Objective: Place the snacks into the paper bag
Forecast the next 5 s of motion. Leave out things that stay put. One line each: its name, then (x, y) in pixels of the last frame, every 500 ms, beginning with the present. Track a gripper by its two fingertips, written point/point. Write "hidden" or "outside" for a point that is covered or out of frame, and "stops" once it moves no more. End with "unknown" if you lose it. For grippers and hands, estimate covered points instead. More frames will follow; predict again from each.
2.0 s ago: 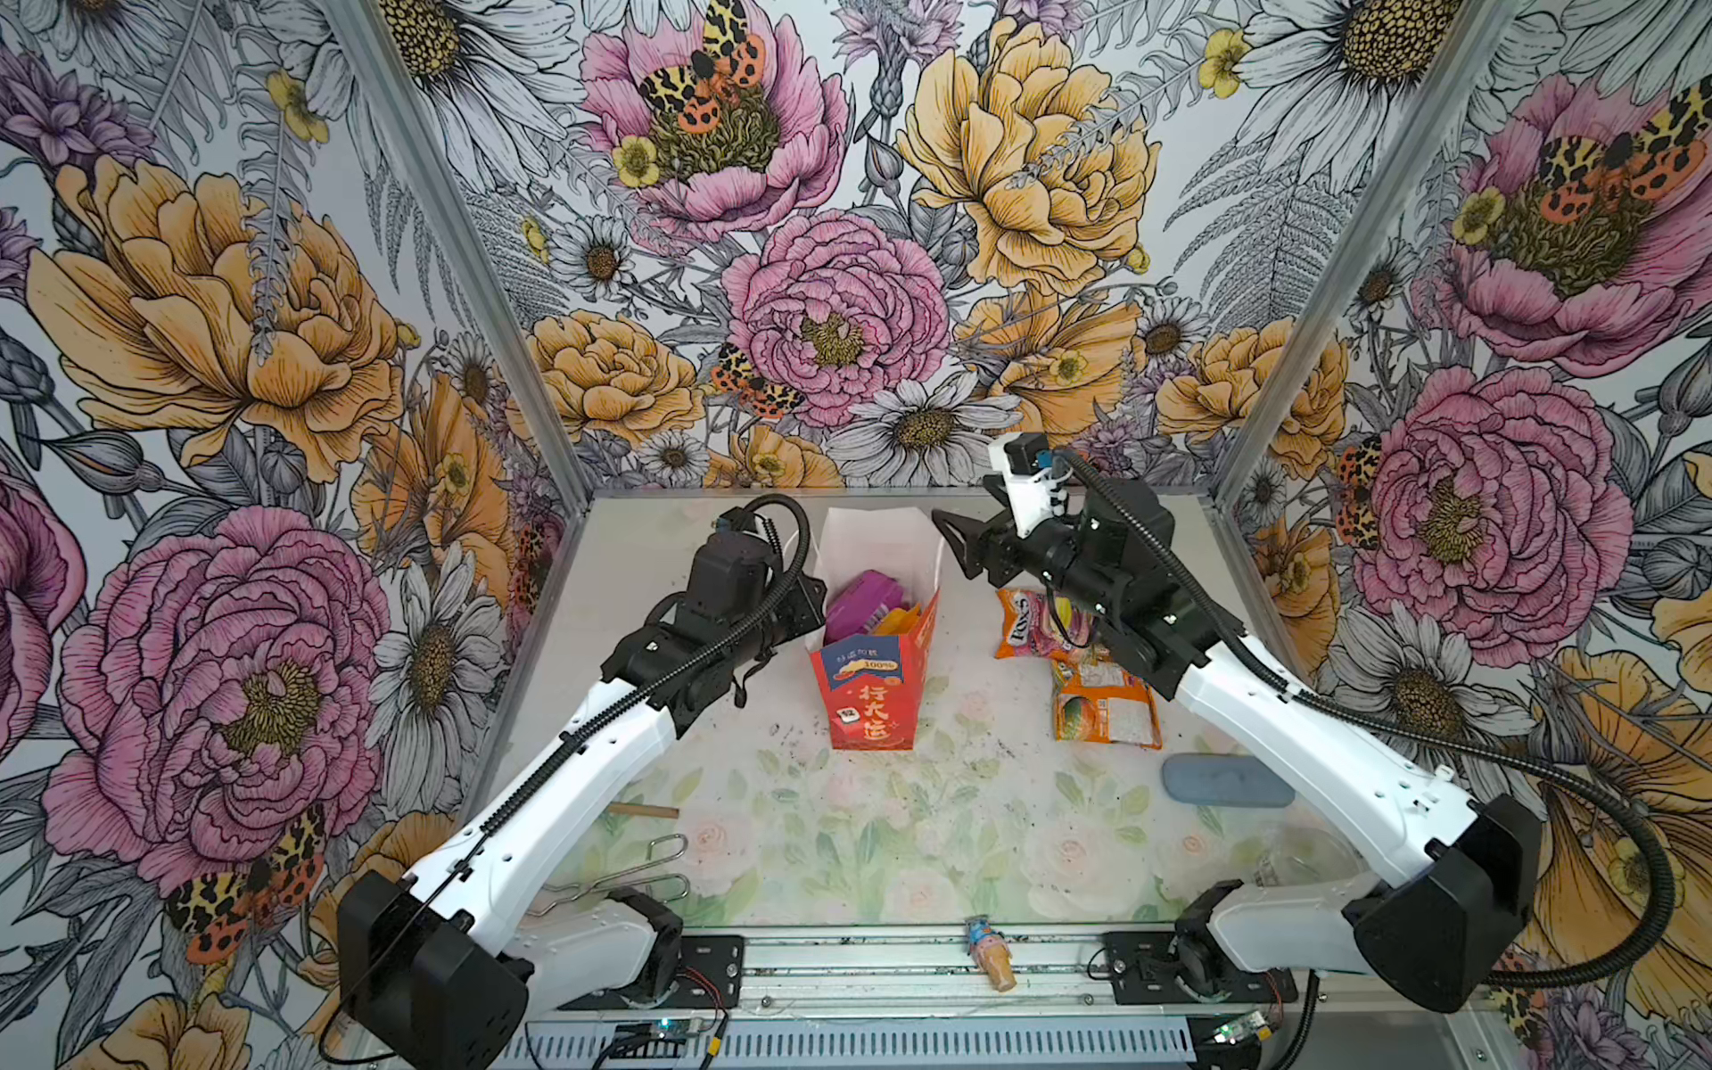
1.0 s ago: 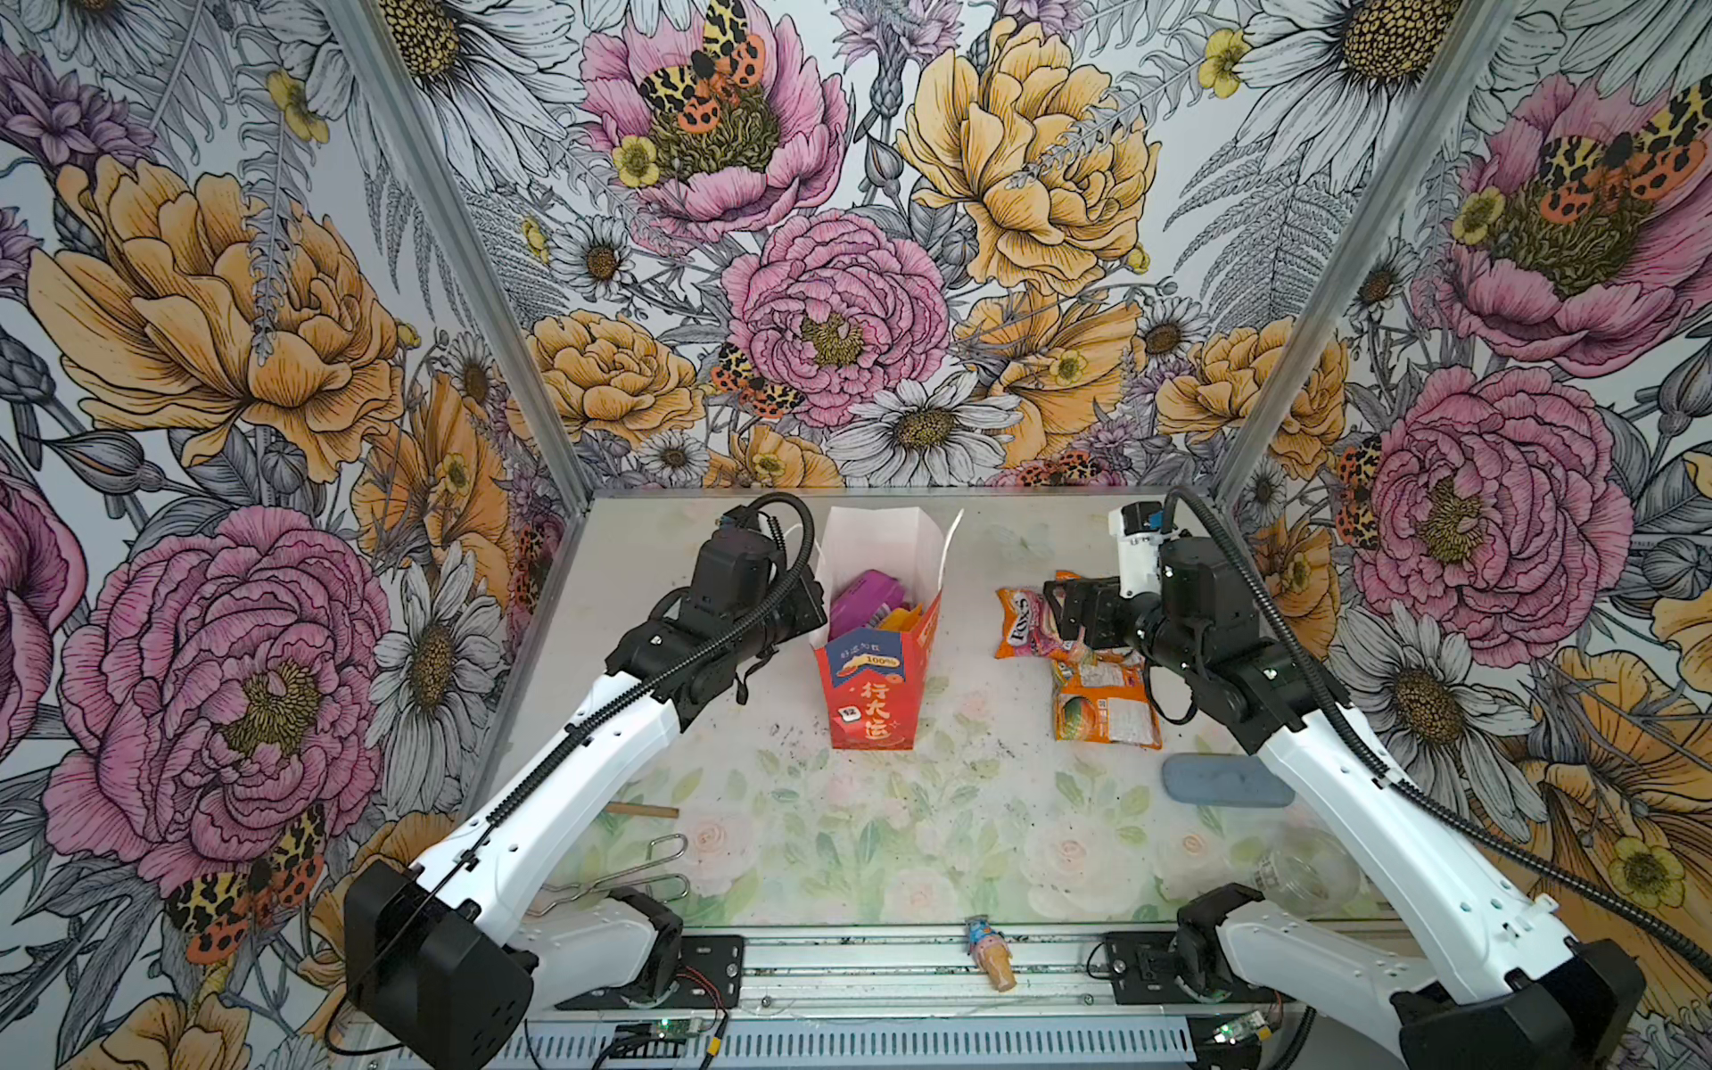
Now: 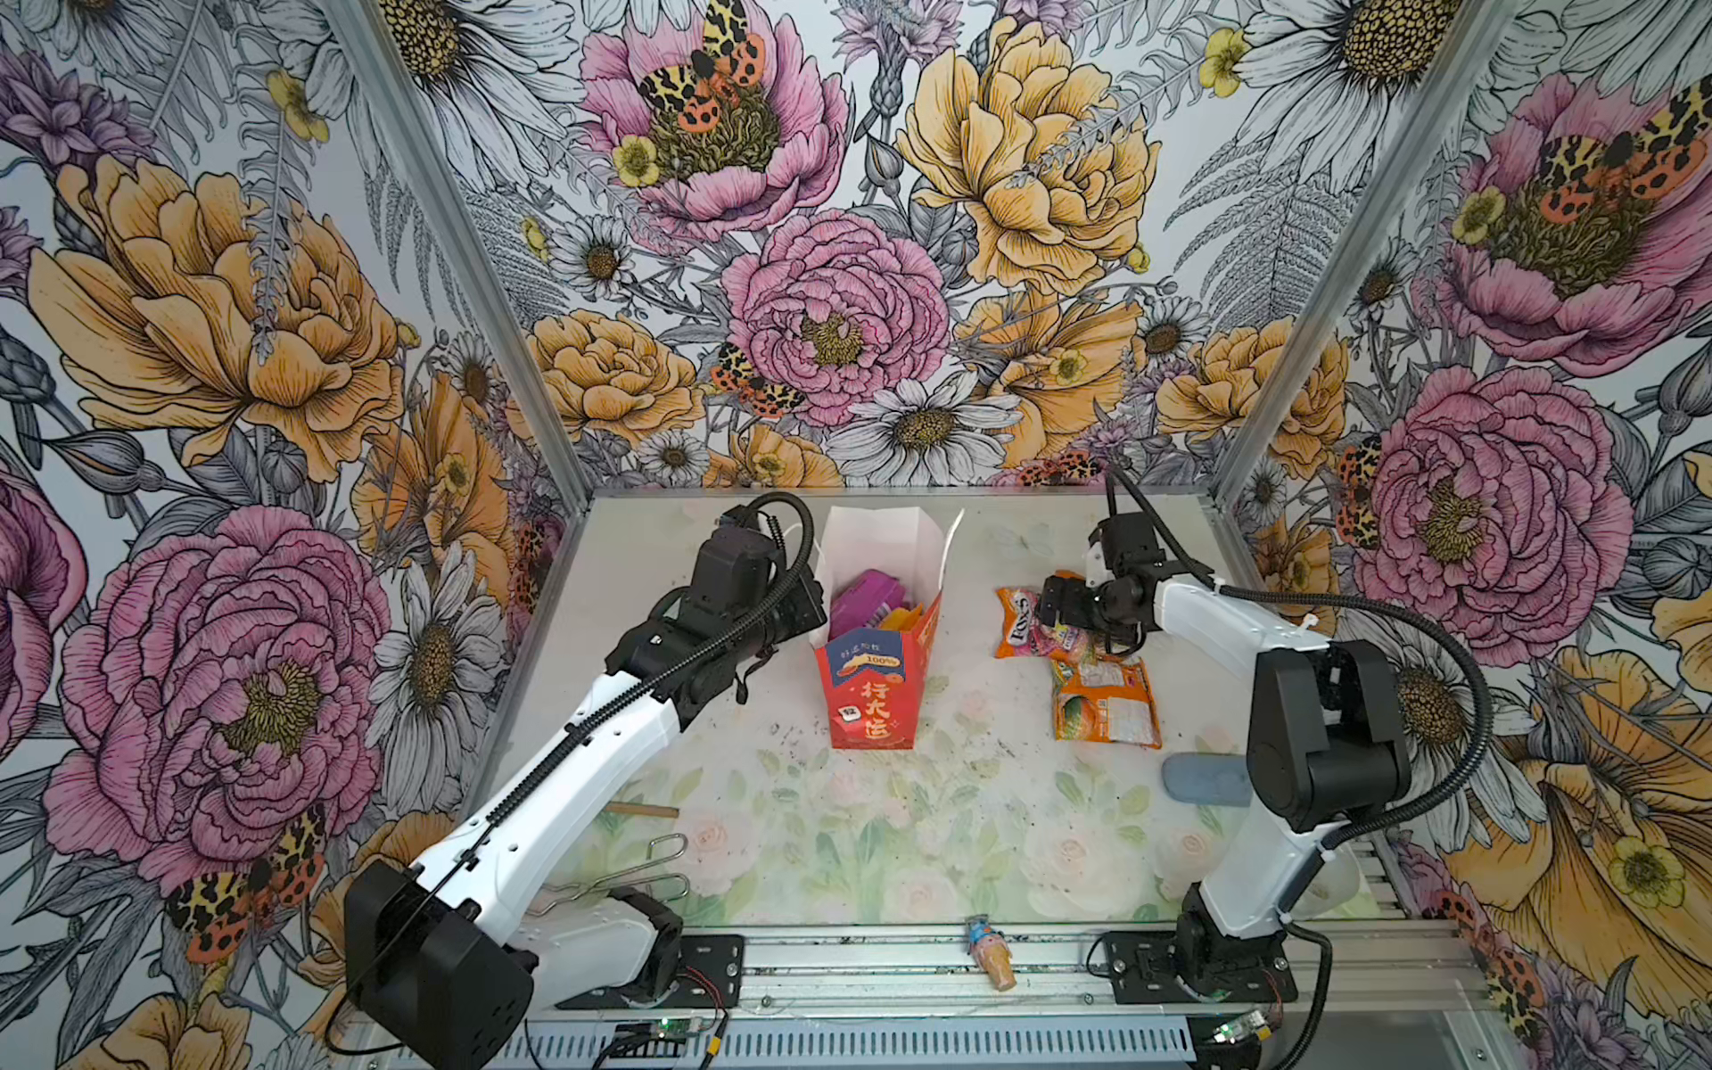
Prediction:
pink and orange Fox's candy packet: (1046, 621) (1038, 621) (1038, 625) (1059, 588) (1073, 453) (1025, 453) (961, 488) (898, 523) (883, 538) (883, 551) hidden
robot's right gripper: (1036, 613)/(1091, 627) (1033, 617)/(1078, 626) (1039, 619)/(1059, 622) (1061, 577)/(1065, 577) (1088, 457)/(1092, 457) (992, 369)/(996, 367) (891, 460)/(894, 457) (899, 496)/(902, 492) (900, 517)/(902, 513) (896, 534)/(898, 530) (877, 529)/(879, 525)

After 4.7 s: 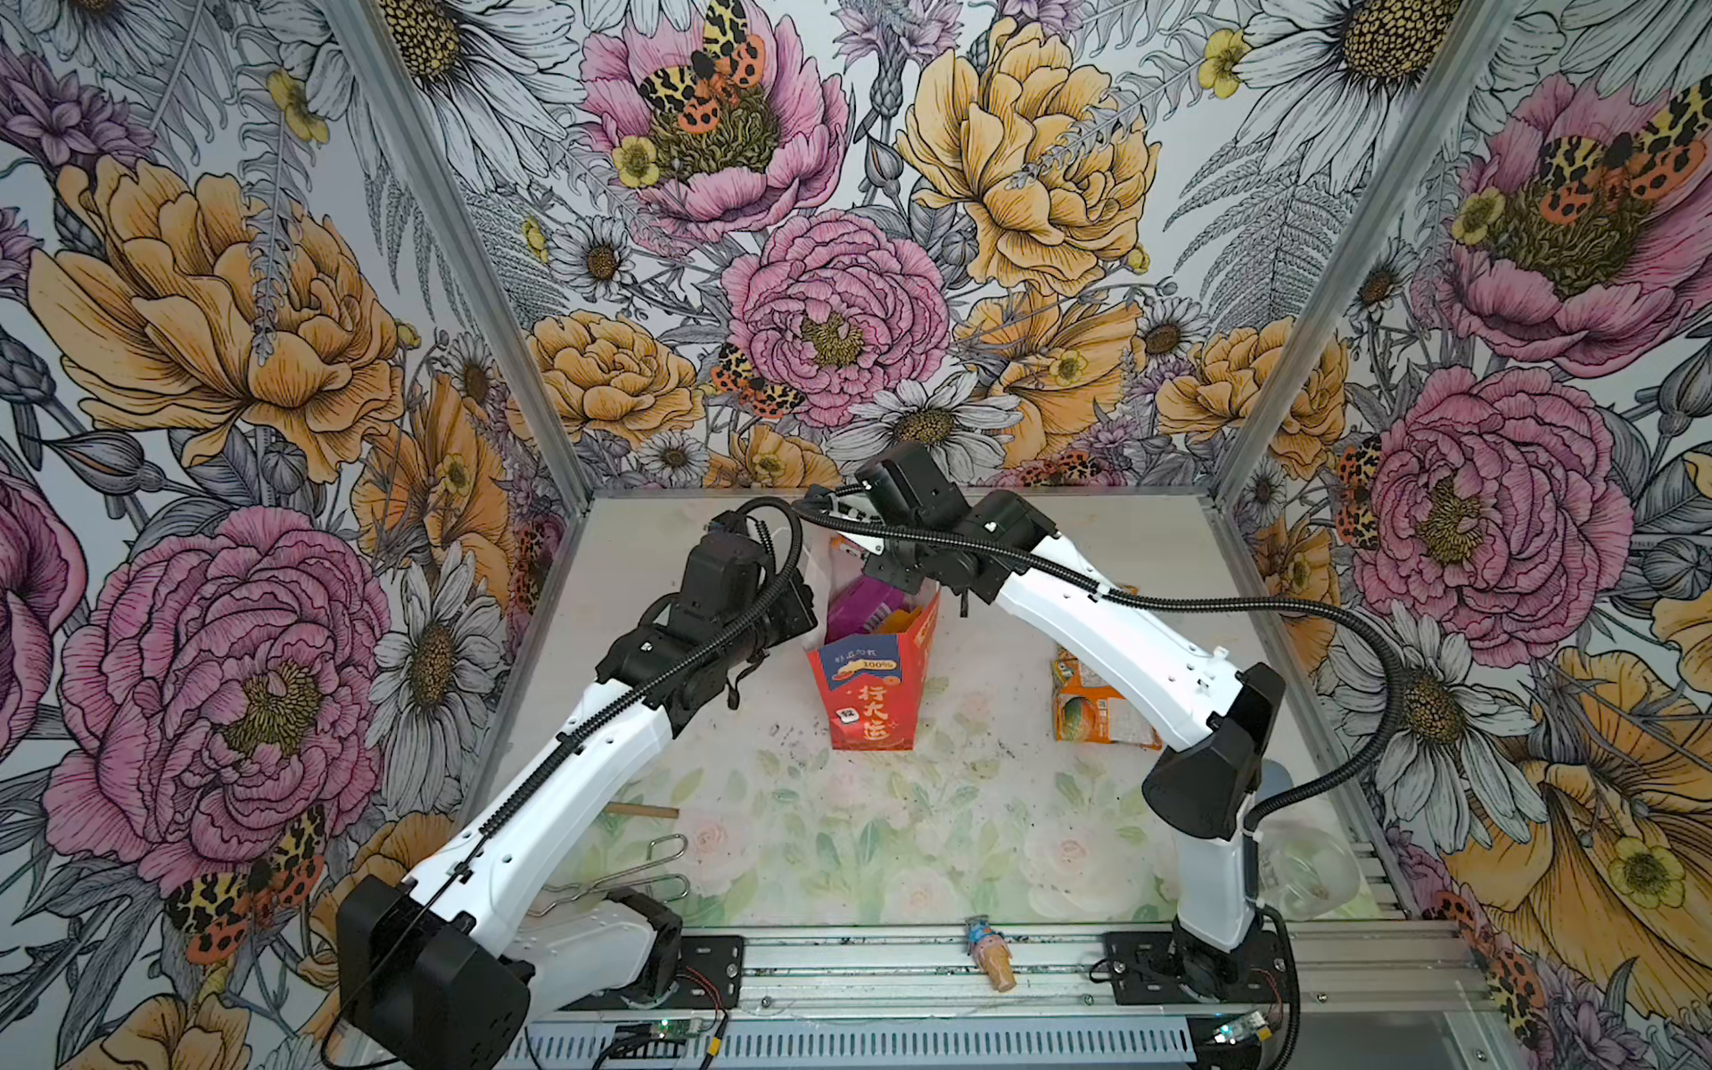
robot's right gripper: (884, 532)/(886, 528) (877, 528)/(878, 524) (881, 523)/(882, 519) (879, 526)/(880, 521) (877, 537)/(882, 520) (868, 527)/(880, 499) (916, 509)/(951, 472) (1048, 529)/(1112, 512) (1089, 616)/(1159, 623) (1102, 668)/(1175, 691) (1107, 689)/(1169, 739)

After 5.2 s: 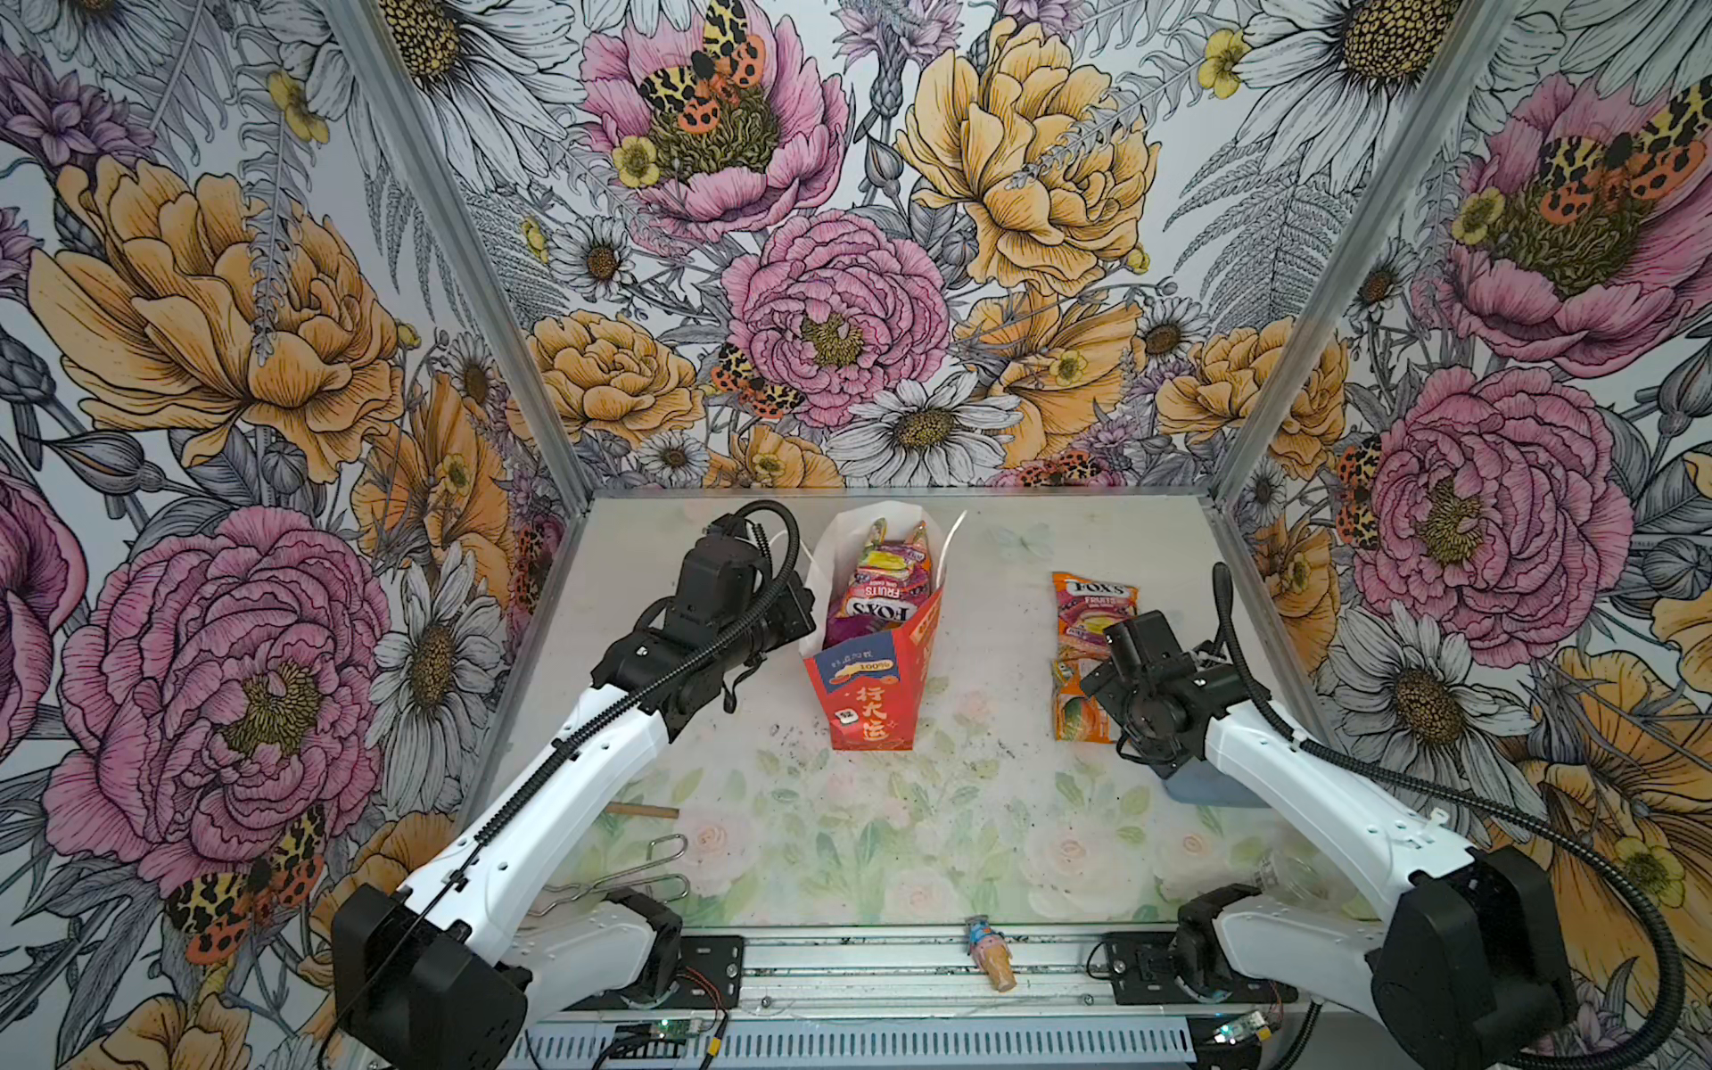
orange and white snack packet: (1105, 701) (1105, 701) (1105, 701) (1105, 701) (1098, 679) (1099, 674) (1110, 648) (1121, 605) (1086, 498) (960, 486) (890, 507)
robot's right gripper: (1100, 687)/(1152, 744) (1106, 681)/(1130, 750) (1098, 679)/(1112, 749) (1104, 688)/(1112, 753) (1094, 668)/(1105, 722) (1094, 691)/(1099, 710) (1127, 699)/(1128, 703) (1131, 623)/(1134, 625) (1128, 503)/(1132, 504) (971, 504)/(975, 502) (899, 527)/(903, 525)

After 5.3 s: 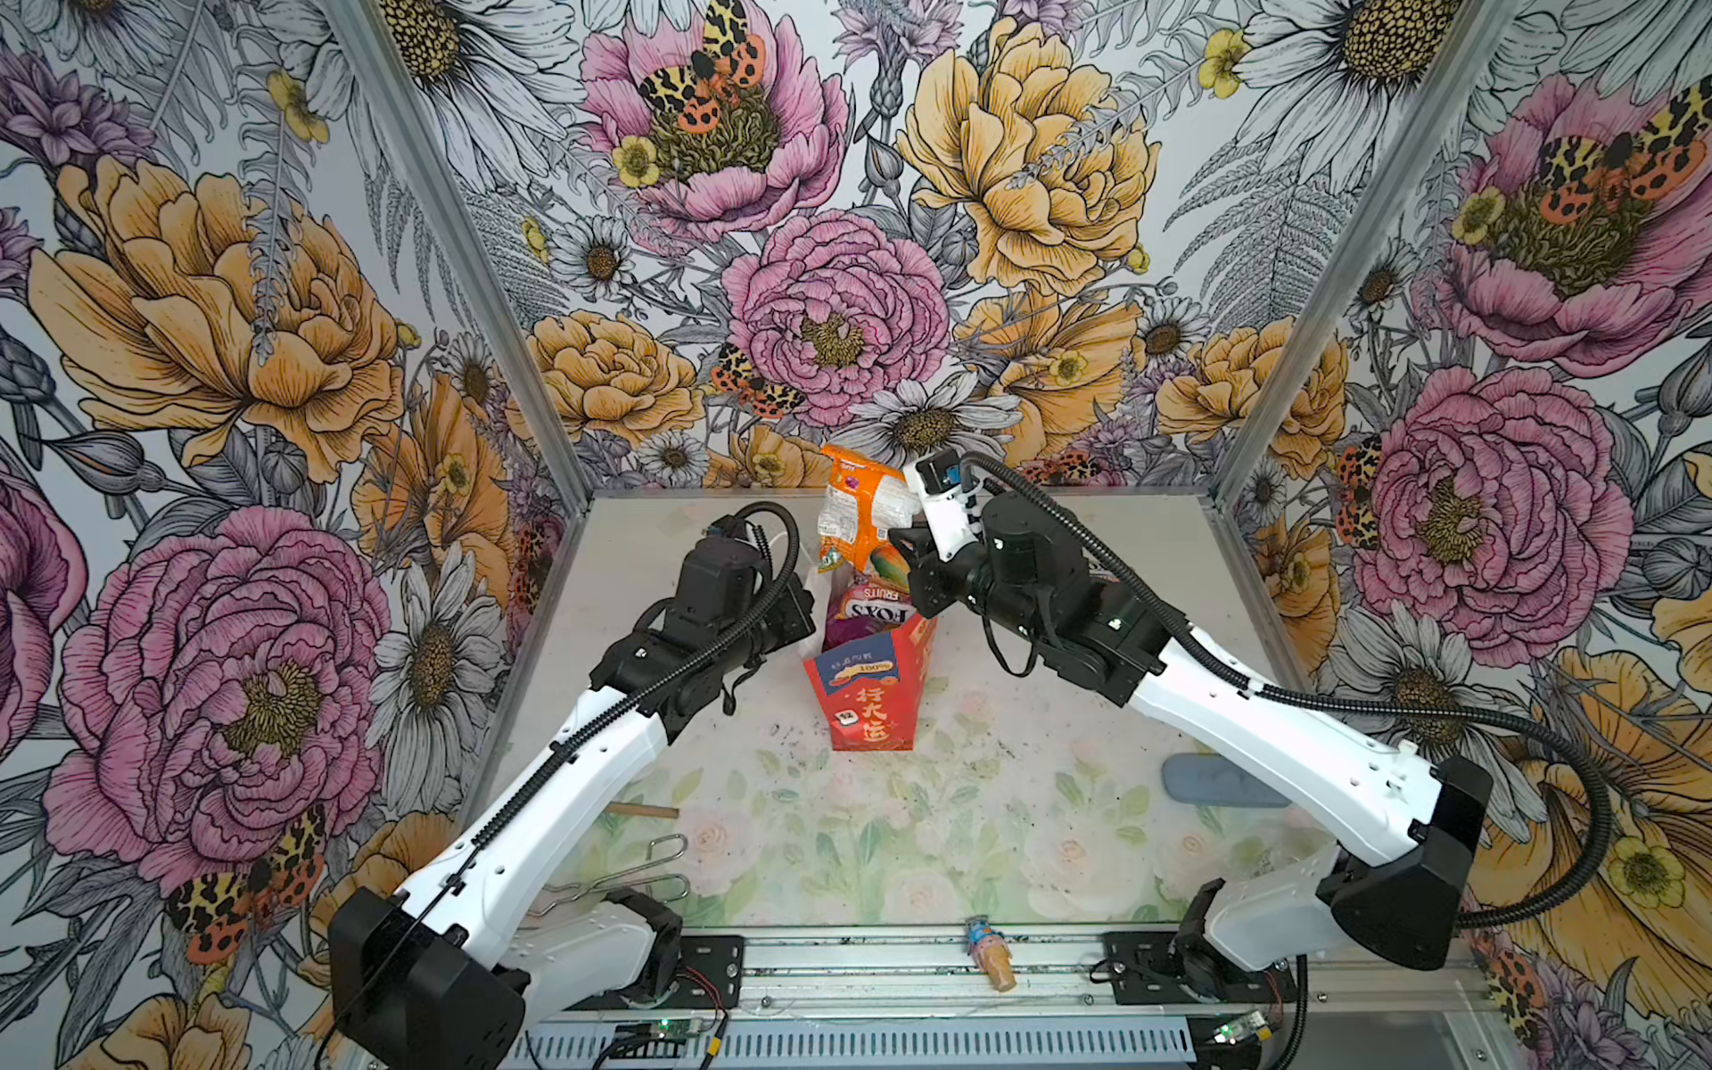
orange and white snack packet: (877, 516) (867, 532) (867, 551) (864, 570) (864, 572) (864, 591) stops
robot's right gripper: (893, 532)/(898, 530) (886, 541)/(890, 538) (887, 557)/(890, 554) (885, 579)/(888, 576) (887, 578)/(891, 575) (885, 575)/(907, 555) (929, 534)/(968, 510) (1094, 503)/(1158, 511) (1094, 571)/(1136, 611) (1088, 570)/(1145, 602) (1085, 568)/(1149, 573)

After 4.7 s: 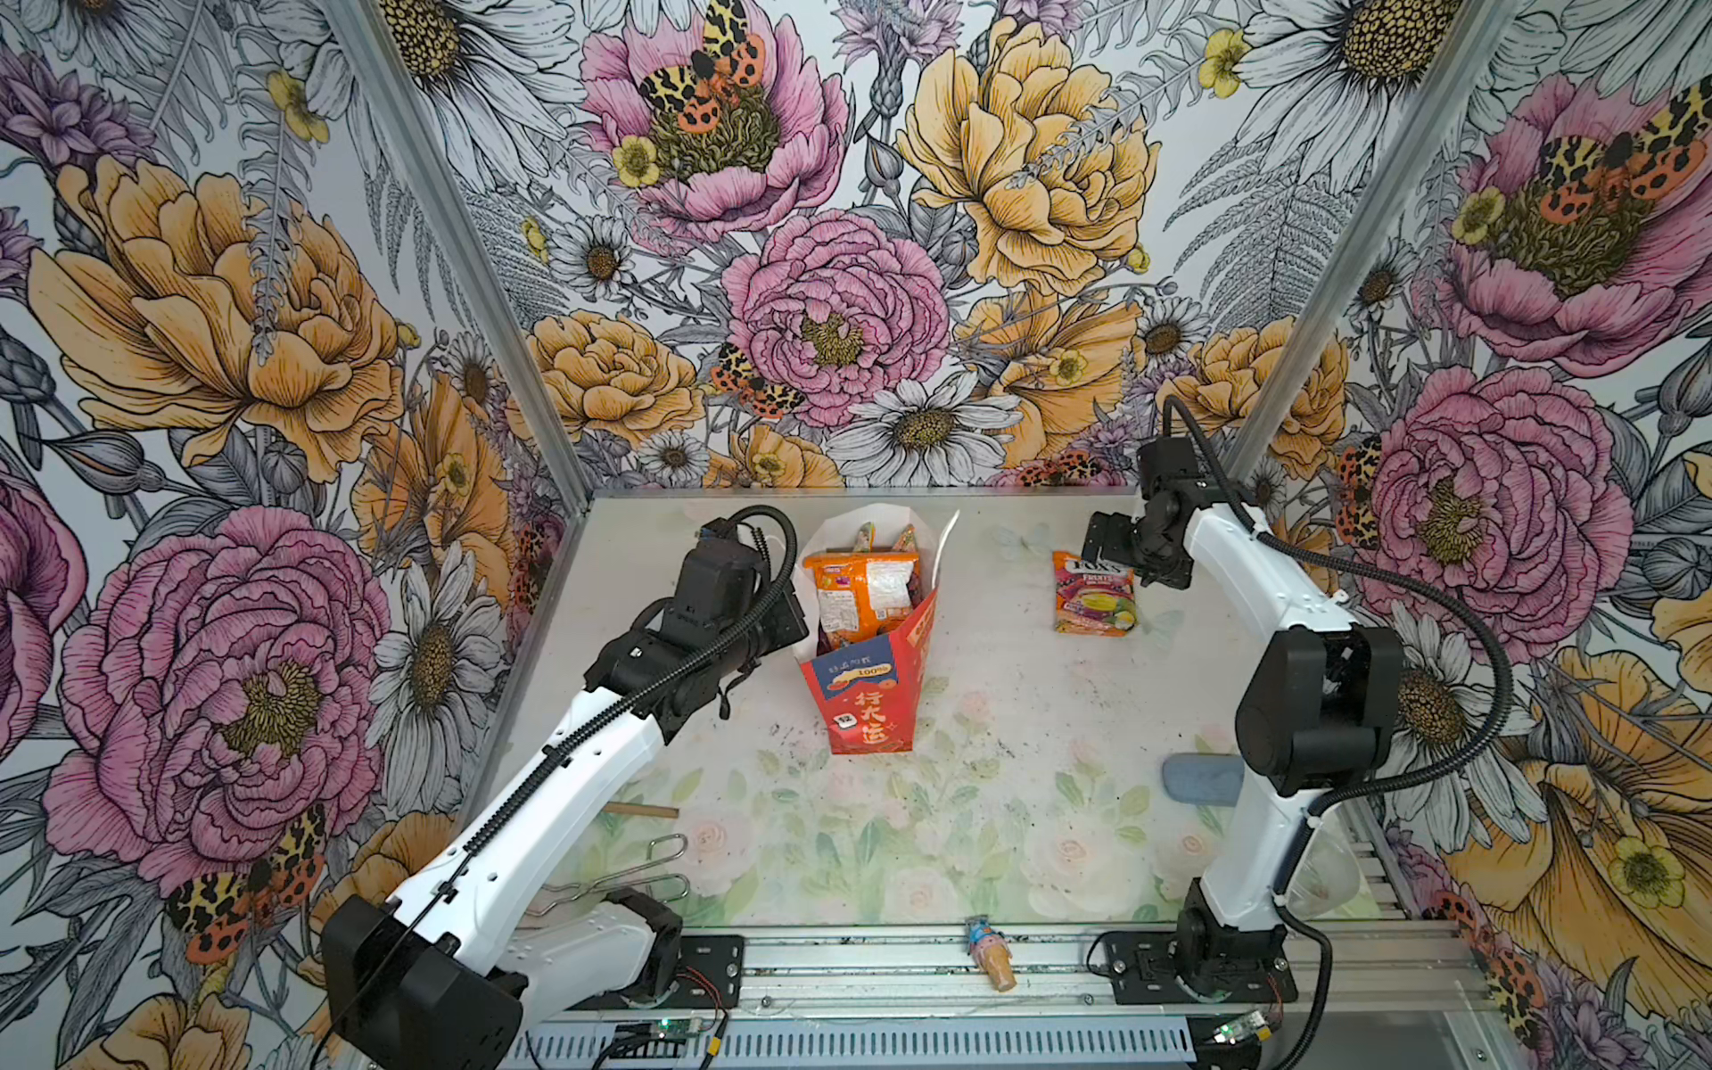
Fox's fruits candy packet: (1094, 594) (1094, 594) (1092, 591) (1088, 589) (1074, 586) (1044, 474) (904, 524) (865, 546) (857, 553) (855, 568) (856, 580)
robot's right gripper: (1089, 555)/(1153, 573) (1080, 594)/(1143, 597) (1069, 611)/(1128, 614) (1083, 607)/(1104, 608) (1073, 605)/(1087, 606) (1031, 495)/(1044, 494) (892, 557)/(906, 551) (871, 571)/(887, 567) (857, 574)/(873, 571) (856, 588)/(872, 584) (859, 601)/(875, 596)

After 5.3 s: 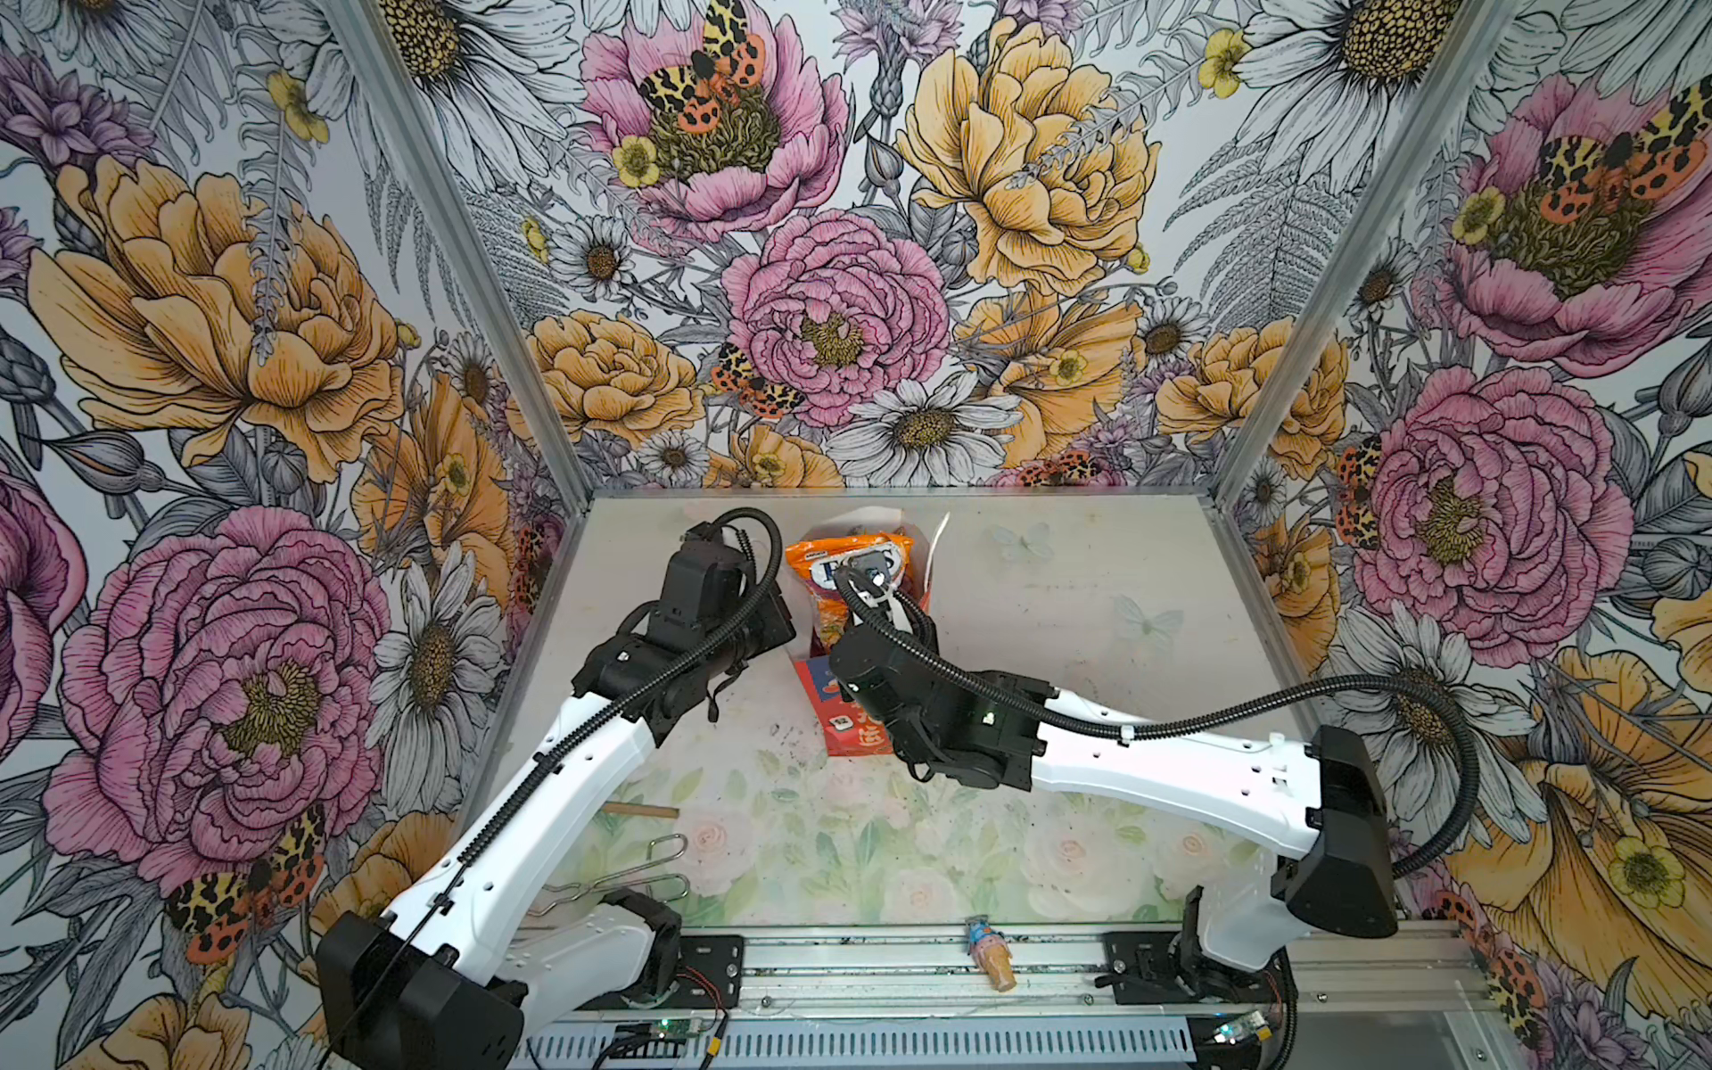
robot's left gripper: (782, 607)/(783, 607) (786, 607)/(788, 607) (787, 608)/(789, 607) (788, 608)/(790, 607) (780, 607)/(797, 599) (768, 603)/(795, 591) (706, 591)/(744, 570) (711, 586)/(757, 558) (738, 568)/(774, 543) (754, 560)/(781, 536) (777, 549)/(797, 527)
robot's right gripper: (852, 612)/(869, 608) (859, 621)/(876, 616) (859, 621)/(887, 614) (861, 616)/(897, 607) (921, 553)/(961, 544) (970, 563)/(1007, 557) (976, 557)/(1012, 553) (945, 570)/(978, 562) (934, 551)/(965, 544) (923, 538)/(953, 531) (915, 530)/(944, 522)

